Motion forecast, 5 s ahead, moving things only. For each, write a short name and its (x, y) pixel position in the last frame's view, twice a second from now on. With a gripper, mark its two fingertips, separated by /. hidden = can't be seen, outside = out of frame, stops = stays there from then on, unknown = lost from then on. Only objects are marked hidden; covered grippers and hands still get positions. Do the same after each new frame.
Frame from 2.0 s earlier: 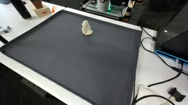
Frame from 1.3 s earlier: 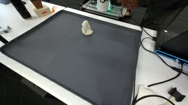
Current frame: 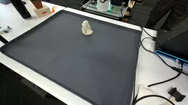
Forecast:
teal measuring spoon: hidden hidden hidden (85, 3) (85, 11) (86, 17) (88, 17) (90, 13) (96, 4) (89, 4) (77, 6)
gripper: outside outside outside outside (80, 6)/outside (80, 12)/(84, 7) (82, 12)/(86, 7) (84, 7)/(88, 2) outside outside outside

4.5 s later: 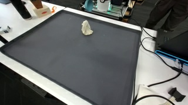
teal measuring spoon: (89, 3) (77, 6) (66, 12) (64, 14) (62, 15) (62, 17) (64, 18) (66, 18) (67, 17) (69, 16) (73, 13)
gripper: outside outside (64, 2)/(71, 7) (61, 7)/(66, 13) (61, 10)/(66, 16) (64, 12)/(68, 18) (67, 14)/(71, 19) (68, 14)/(73, 20) (69, 13)/(74, 19) (70, 10)/(76, 15) (73, 4)/(80, 9)

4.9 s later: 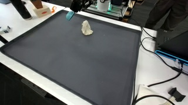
teal measuring spoon: (71, 14) (77, 8) (82, 3) hidden hidden hidden hidden hidden (85, 0) (84, 2) (85, 4)
gripper: (72, 6)/(79, 11) outside/(84, 1) outside outside outside outside outside outside outside outside outside

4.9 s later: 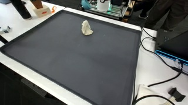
teal measuring spoon: (85, 3) (86, 6) (83, 11) (83, 14) (82, 18) (82, 21) (80, 26) (80, 27) (80, 27) (81, 26) (81, 25)
gripper: outside (78, 2)/outside (76, 7)/(79, 0) (76, 12)/(78, 6) (76, 15)/(78, 9) (77, 19)/(78, 14) (75, 23)/(76, 19) (75, 23)/(76, 20) (75, 24)/(76, 20) (75, 23)/(76, 20) (75, 22)/(76, 18)

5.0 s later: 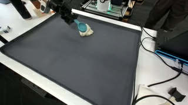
teal measuring spoon: (81, 25) (81, 18) (81, 10) (81, 3) (79, 2) (76, 2) (74, 3) (72, 4) (69, 5) (67, 8) (64, 10)
gripper: (75, 22)/(76, 18) (73, 14)/(76, 9) (73, 2)/outside outside outside outside outside outside outside outside/(68, 6) (65, 2)/(68, 9)

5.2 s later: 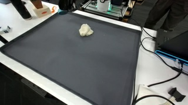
teal measuring spoon: (63, 10) (64, 12) (64, 14) (64, 16) (65, 19) (66, 21) (70, 21) (74, 17) (76, 13) (76, 11) (78, 12)
gripper: (65, 4)/(68, 11) (65, 8)/(67, 15) (67, 11)/(69, 18) (67, 12)/(70, 19) (67, 14)/(71, 20) (68, 16)/(73, 22) (70, 14)/(77, 18) (73, 9)/(80, 11) (74, 0)/(82, 2) outside outside/(83, 0)

